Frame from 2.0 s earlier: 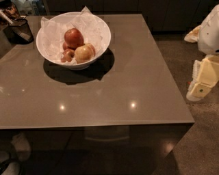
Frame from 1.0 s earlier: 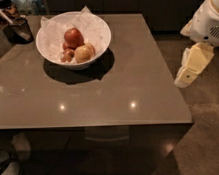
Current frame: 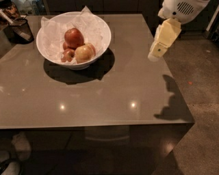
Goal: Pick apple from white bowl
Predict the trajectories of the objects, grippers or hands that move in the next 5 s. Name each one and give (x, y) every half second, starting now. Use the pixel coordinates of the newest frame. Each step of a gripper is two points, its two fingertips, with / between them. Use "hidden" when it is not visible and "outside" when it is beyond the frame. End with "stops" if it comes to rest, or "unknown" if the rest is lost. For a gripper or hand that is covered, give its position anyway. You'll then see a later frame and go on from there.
robot gripper: (152, 58)/(160, 17) (136, 49)/(145, 14) (127, 45)/(135, 12) (115, 41)/(124, 10) (103, 37)/(110, 8) (100, 35)/(107, 8) (91, 34)/(98, 8) (85, 32)/(92, 8) (80, 31)/(87, 8) (76, 32)/(84, 9) (73, 33)/(81, 10)

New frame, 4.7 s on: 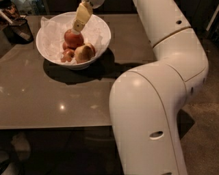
robot gripper: (75, 32)/(83, 10) (71, 33)/(81, 11) (67, 34)/(78, 12) (66, 34)/(77, 13) (65, 35)/(77, 14) (66, 36)/(76, 15) (67, 38)/(77, 17) (68, 39)/(78, 19) (67, 41)/(78, 20) (66, 42)/(77, 22) (64, 43)/(76, 23)

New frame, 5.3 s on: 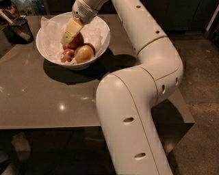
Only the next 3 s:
red apple: (74, 38) (74, 38) (74, 39) (74, 39) (74, 35) (73, 29) (72, 23)
robot gripper: (64, 44)/(75, 24) (65, 44)/(75, 26) (67, 44)/(75, 31) (67, 43)/(75, 31) (67, 39)/(75, 27) (65, 32)/(75, 21) (64, 25)/(73, 14)

